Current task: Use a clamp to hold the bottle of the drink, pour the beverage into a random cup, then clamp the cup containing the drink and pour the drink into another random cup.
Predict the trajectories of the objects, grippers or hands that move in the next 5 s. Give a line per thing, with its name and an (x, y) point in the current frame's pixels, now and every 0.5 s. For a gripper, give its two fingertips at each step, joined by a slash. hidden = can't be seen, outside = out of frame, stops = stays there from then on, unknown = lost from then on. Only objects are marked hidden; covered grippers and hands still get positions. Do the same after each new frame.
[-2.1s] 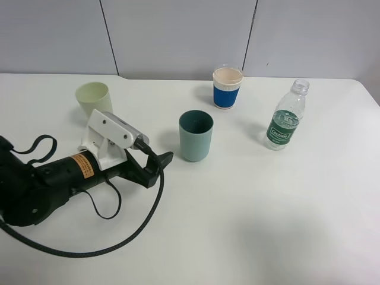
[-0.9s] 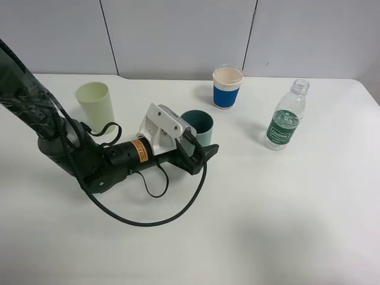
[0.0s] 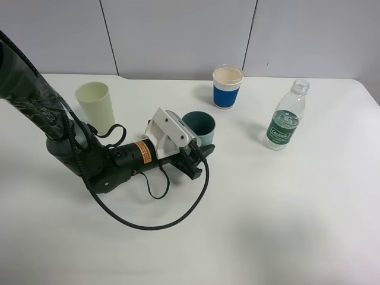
teal cup: (198, 137) (183, 125) (154, 129) (109, 130) (67, 118) (36, 99) (27, 83) (35, 78) (43, 72) (48, 68) (51, 67)
black robot gripper: (214, 147)/(190, 128) (202, 136)/(175, 118) (174, 139)/(145, 121) (132, 137)/(99, 124) (92, 123)/(56, 114) (61, 101)/(25, 93) (53, 89)/(18, 75) (61, 87)/(26, 65) (68, 86)/(35, 55) (68, 88)/(42, 50) (69, 88)/(45, 48)

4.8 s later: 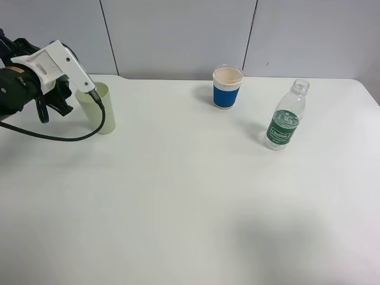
teal cup: (51, 67) (52, 66) (44, 64) (41, 60) (43, 55) (49, 51) (50, 47) (52, 46) (57, 48) (71, 50) (112, 34)
black robot gripper: (69, 88)/(45, 49) (69, 88)/(46, 48) (62, 88)/(40, 45) (57, 85)/(36, 42) (56, 83)/(39, 37) (58, 78)/(47, 32) (55, 72)/(52, 27) (51, 69)/(61, 27) (62, 72)/(59, 29) (89, 72)/(61, 35) (137, 51)/(99, 27)

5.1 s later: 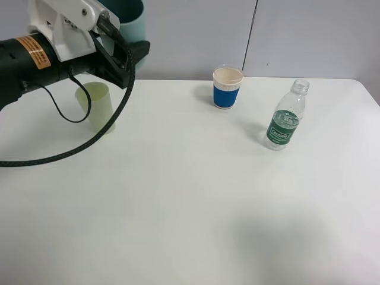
teal cup: (122, 30) (153, 88) (145, 117) (141, 139) (146, 139) stops
black robot gripper: (149, 46)/(108, 25) (175, 106)/(144, 76) (166, 130)/(136, 107) (160, 147)/(132, 130) (164, 148)/(137, 131) (166, 148)/(137, 128) (164, 150)/(132, 123) (145, 141)/(107, 112) outside outside outside

